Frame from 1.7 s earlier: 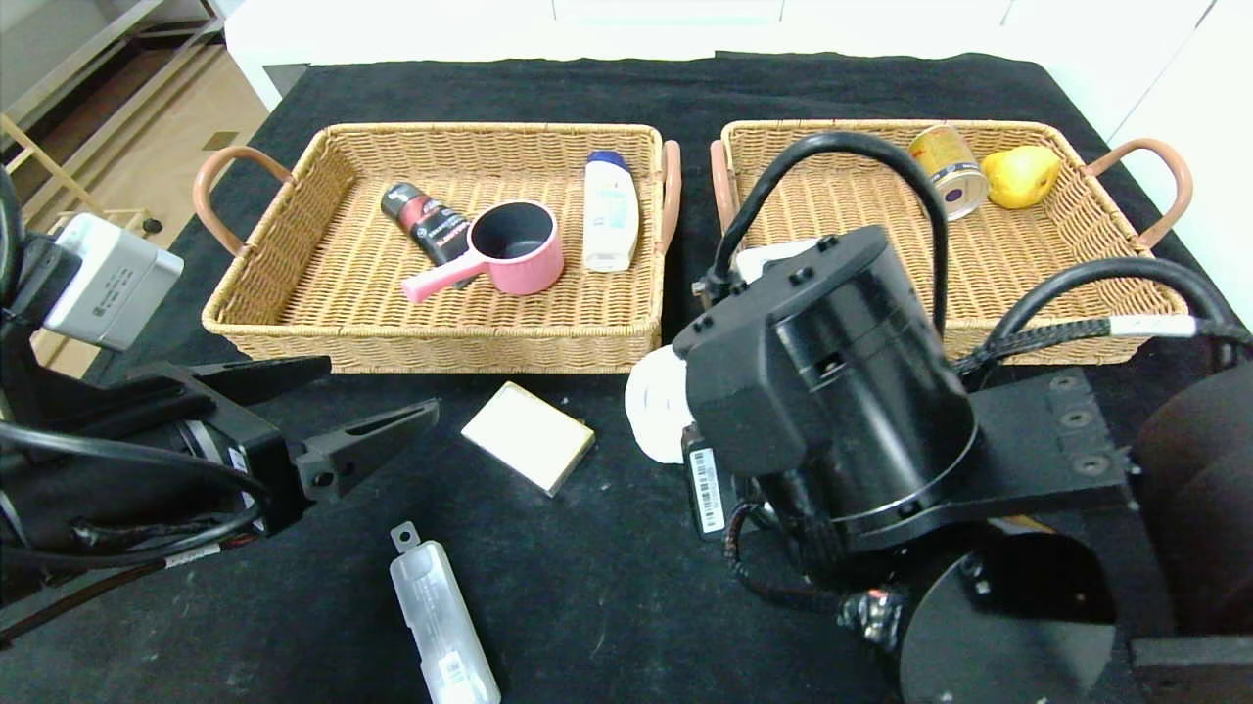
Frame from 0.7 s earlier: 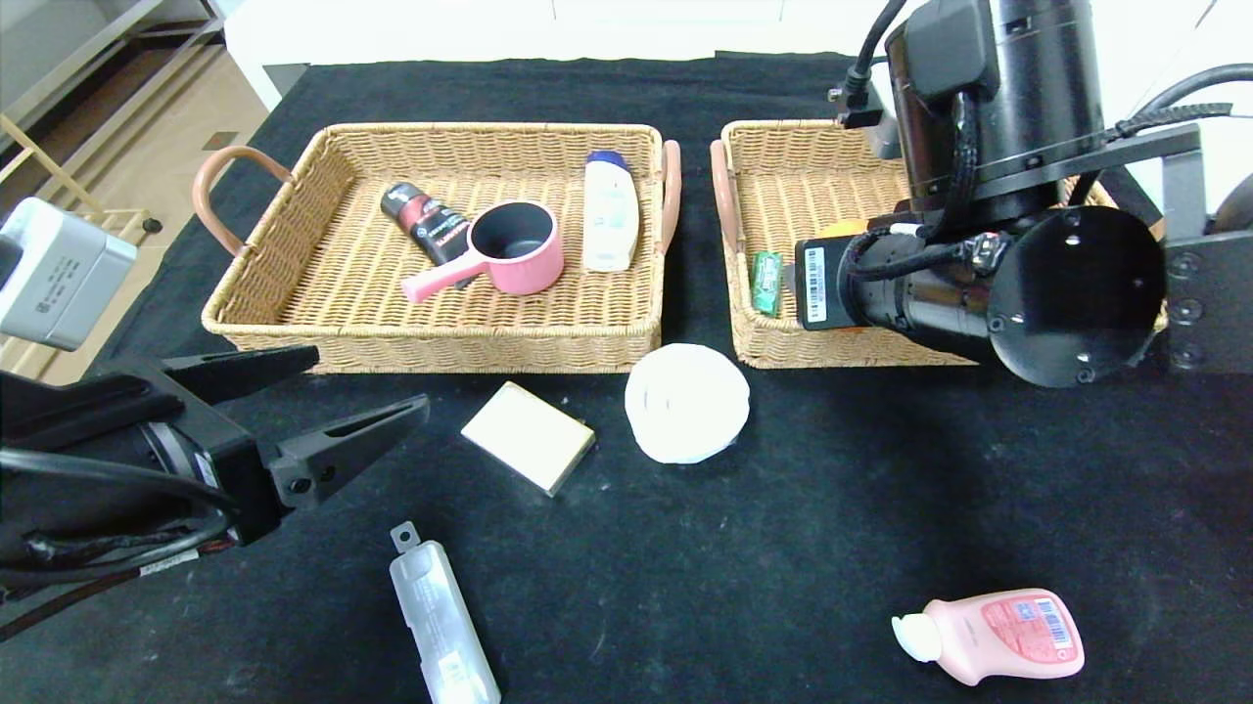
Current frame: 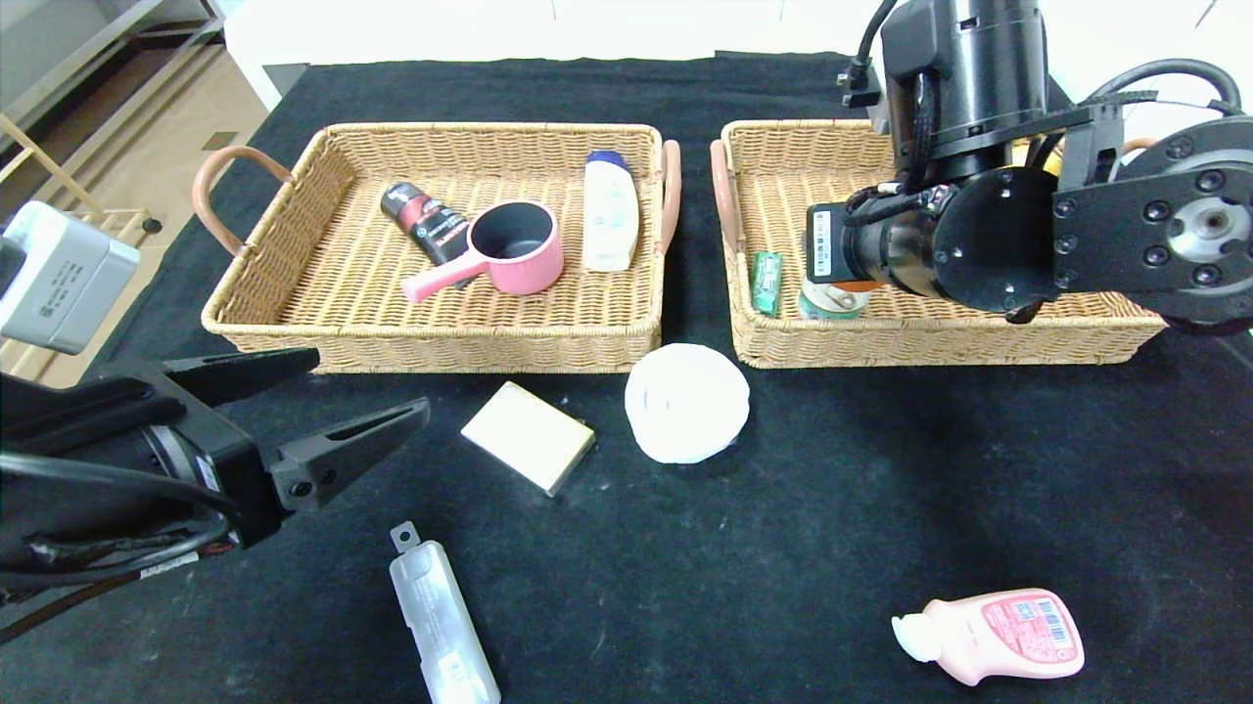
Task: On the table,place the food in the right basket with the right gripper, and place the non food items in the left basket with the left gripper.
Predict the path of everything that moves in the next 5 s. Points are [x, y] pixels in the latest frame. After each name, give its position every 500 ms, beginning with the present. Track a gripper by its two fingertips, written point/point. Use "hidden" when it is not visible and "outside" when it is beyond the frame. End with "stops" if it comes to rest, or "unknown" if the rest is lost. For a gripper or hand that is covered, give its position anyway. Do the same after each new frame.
robot's left gripper: [318, 358]/[416, 410] [317, 357]/[416, 410] [319, 360]/[418, 412] [321, 361]/[419, 414] [324, 365]/[422, 417] [339, 375]/[435, 430] [354, 387]/[448, 444] [376, 404]/[467, 463] [385, 411]/[475, 470] stops
robot's right gripper: [819, 236]/[899, 231] [814, 223]/[891, 221] [807, 227]/[903, 224] [806, 221]/[912, 218] [798, 211]/[914, 210] [837, 289]/[966, 296] [930, 395]/[1070, 431] [989, 516]/[1130, 582] [985, 546]/[1115, 646] [964, 573]/[1094, 677] [930, 580]/[1052, 680]

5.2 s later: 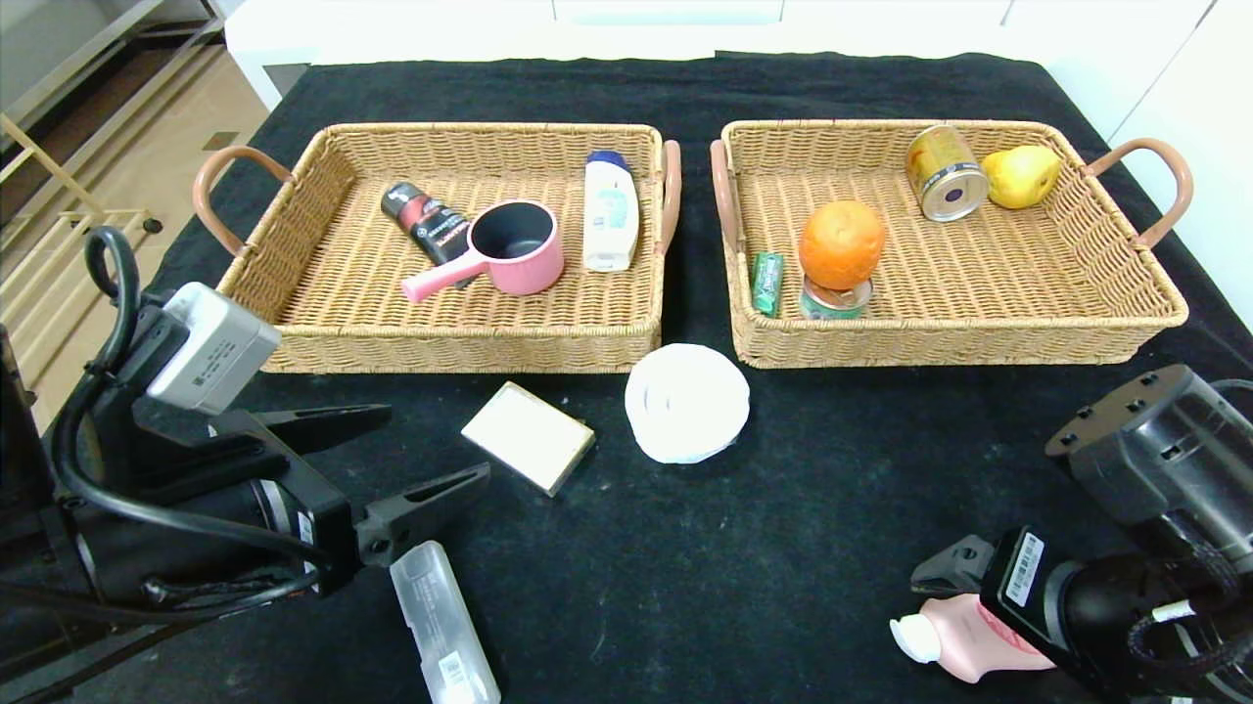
pink bottle with white cap: [997, 636] [997, 636] [996, 634] [994, 622] [992, 619] [989, 594] [873, 586] [727, 572] hidden hidden hidden
robot's right gripper: [925, 582]/[1045, 681] [920, 588]/[1042, 685] [919, 596]/[1032, 685] [941, 619]/[1002, 667] [938, 625]/[998, 672] [939, 609]/[1002, 648] [834, 627]/[900, 642] [668, 628]/[742, 623] [592, 620]/[666, 611] [573, 618]/[643, 610] [554, 620]/[662, 607]

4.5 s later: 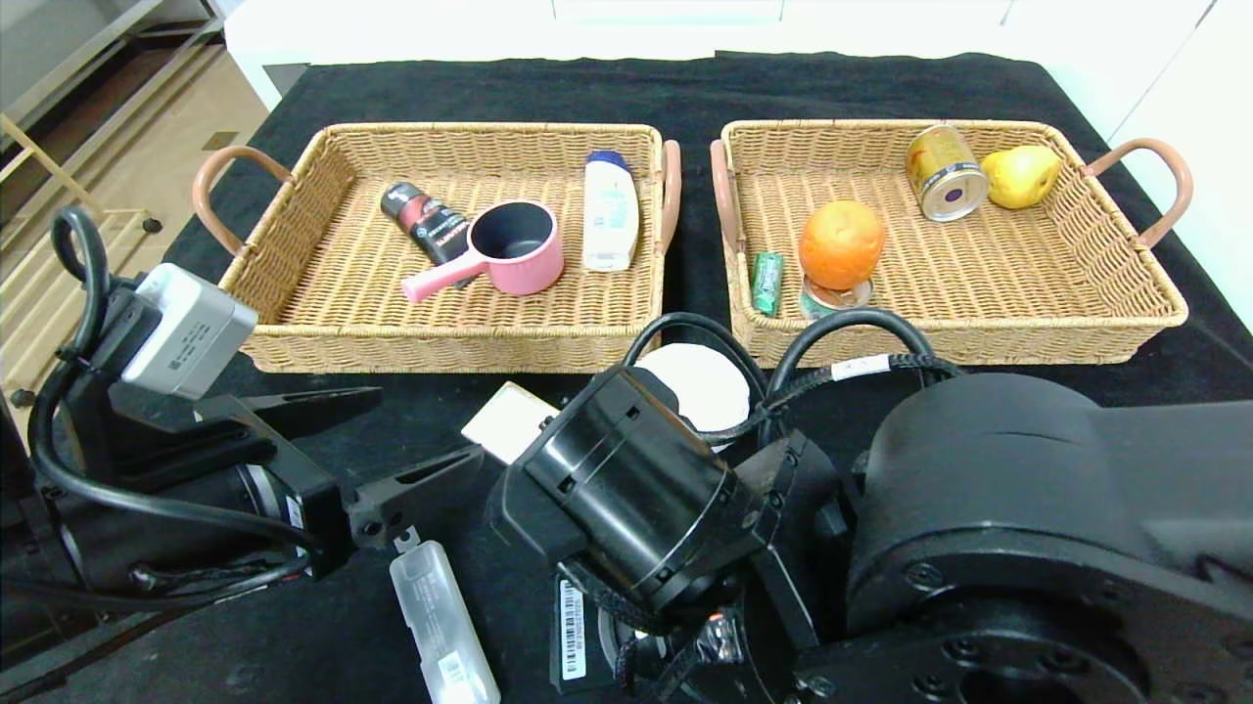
robot's left gripper: [380, 397]/[471, 455] [381, 398]/[471, 456] [378, 396]/[470, 453] [382, 402]/[473, 460] [385, 410]/[479, 470] [409, 435]/[504, 502] [391, 414]/[493, 474] [344, 455]/[455, 500] [328, 534]/[449, 529] [328, 608]/[454, 605] [345, 624]/[473, 610]
robot's right gripper: [573, 619]/[642, 611] [554, 618]/[665, 604] [597, 615]/[728, 575] [675, 597]/[790, 508] [841, 666]/[894, 523] [924, 635]/[964, 507] [957, 618]/[999, 498] [974, 641]/[1012, 511] [987, 642]/[1024, 508] stops

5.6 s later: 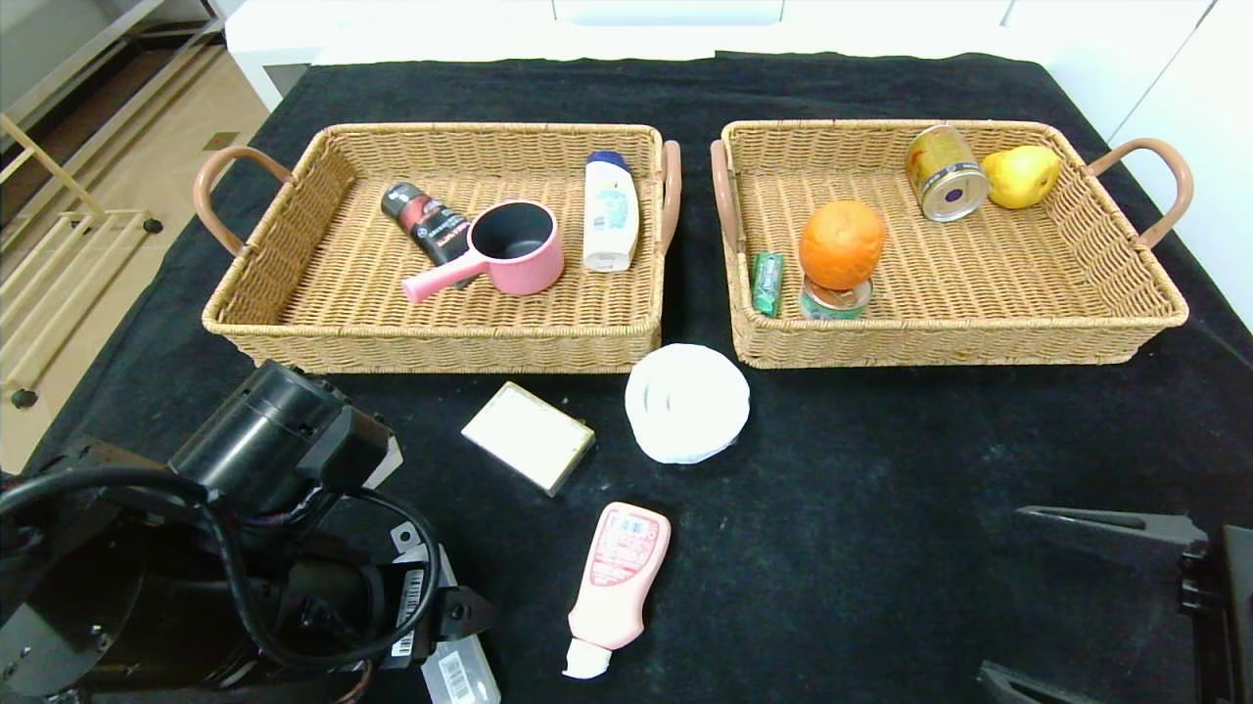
clear plastic case: [442, 624] [436, 624] [430, 623] [425, 622] [403, 564] [372, 477] [343, 378] [315, 270] [322, 225] [382, 274] [395, 285]
robot's left gripper: [353, 628]/[481, 617] [366, 632]/[468, 624] [400, 633]/[446, 630] [400, 635]/[446, 632] [387, 614]/[434, 611] [356, 521]/[403, 515] [313, 347]/[356, 332] [272, 245]/[311, 227] [283, 204]/[321, 188] [278, 225]/[338, 204] [255, 235]/[345, 210]
robot's right gripper: [992, 665]/[1025, 519] [991, 670]/[1023, 523] [987, 671]/[1020, 525] [985, 680]/[1016, 531] [988, 698]/[1016, 542] outside/[1016, 546] stops

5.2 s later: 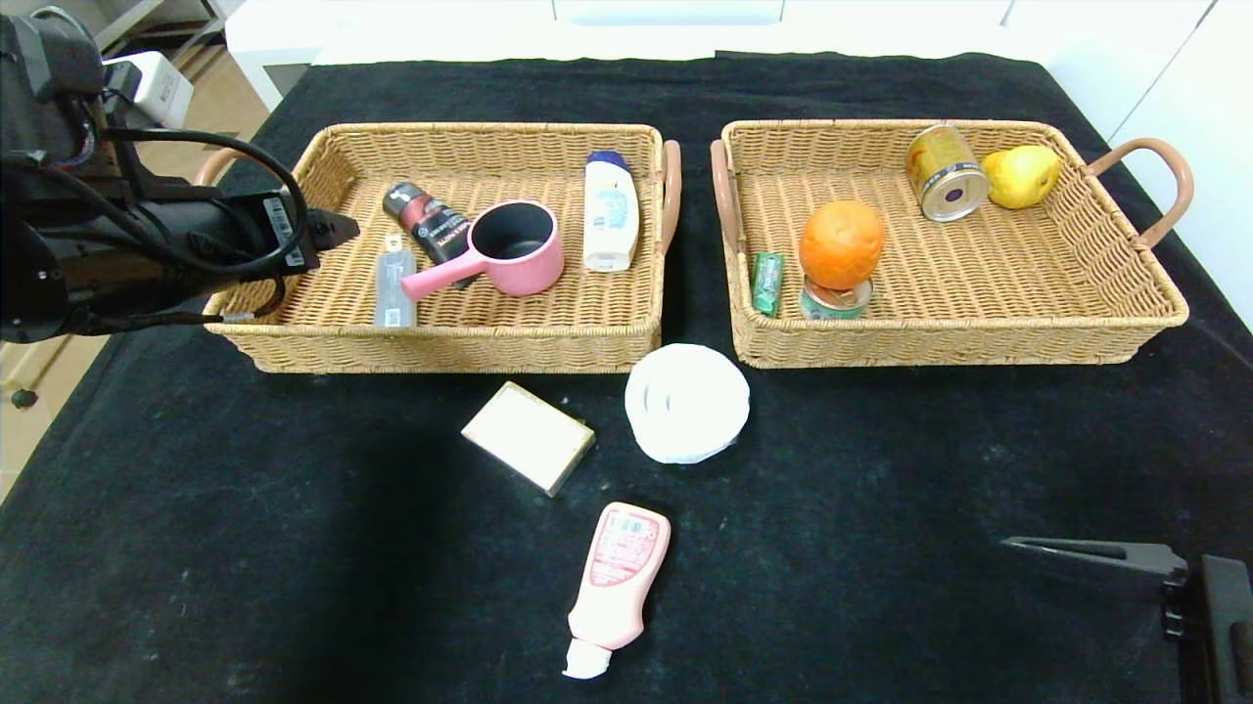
robot's left gripper: [246, 245]/[347, 228] [292, 341]/[404, 306] [351, 416]/[462, 358] [393, 440]/[498, 378] [439, 439]/[539, 378] [456, 448]/[555, 387] [462, 453]/[561, 395] [467, 460]/[565, 403] [468, 463]/[566, 406] [489, 455]/[548, 421] [490, 457]/[547, 424]

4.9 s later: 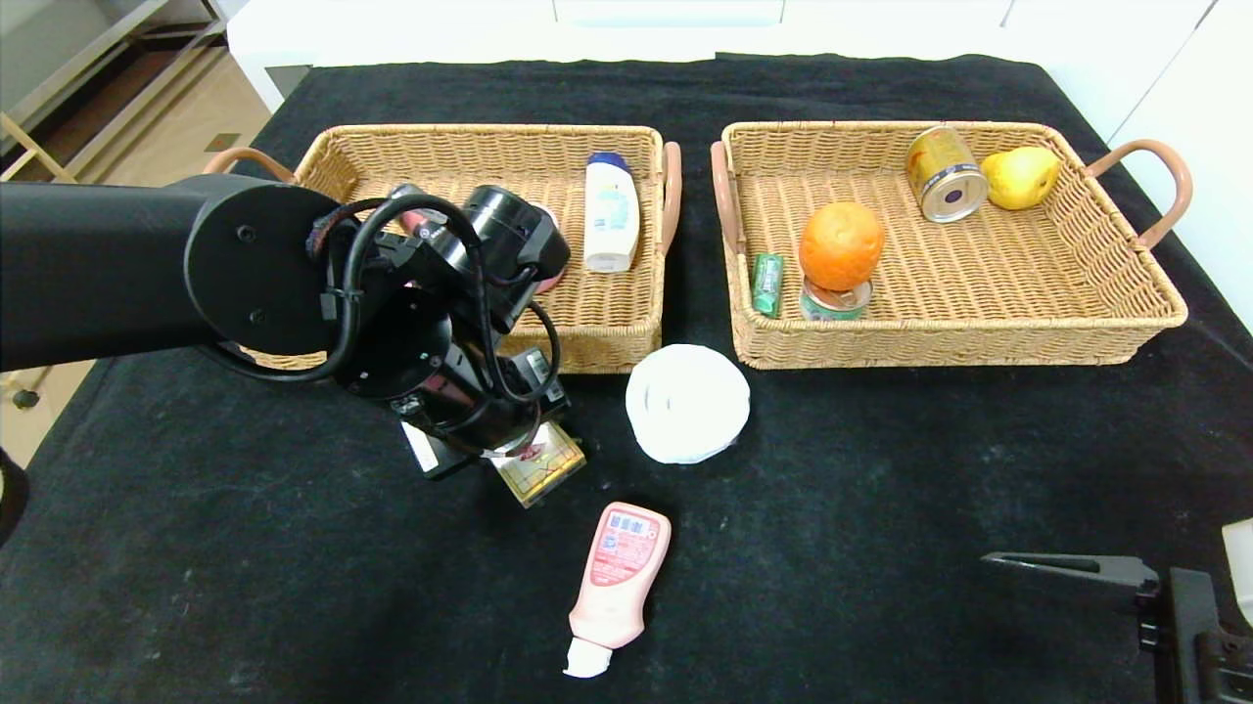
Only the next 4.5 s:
gold card box: [523, 448] [523, 448] [520, 453] [502, 457] [496, 399] [499, 316] [528, 237] [549, 232] [560, 254] [563, 271]
robot's left gripper: [490, 457]/[547, 423] [489, 457]/[547, 423] [487, 457]/[548, 424] [456, 448]/[524, 415] [445, 401]/[517, 374] [455, 288]/[523, 266] [488, 211]/[554, 193] [512, 211]/[574, 201] [512, 227]/[584, 217] [492, 231]/[584, 219]
robot's right gripper: outside/[992, 565] outside/[992, 566] outside/[991, 568] outside/[992, 568] outside/[994, 570] outside/[998, 566] outside/[1001, 564] outside/[1005, 561] outside/[1009, 558] [987, 701]/[1018, 544]

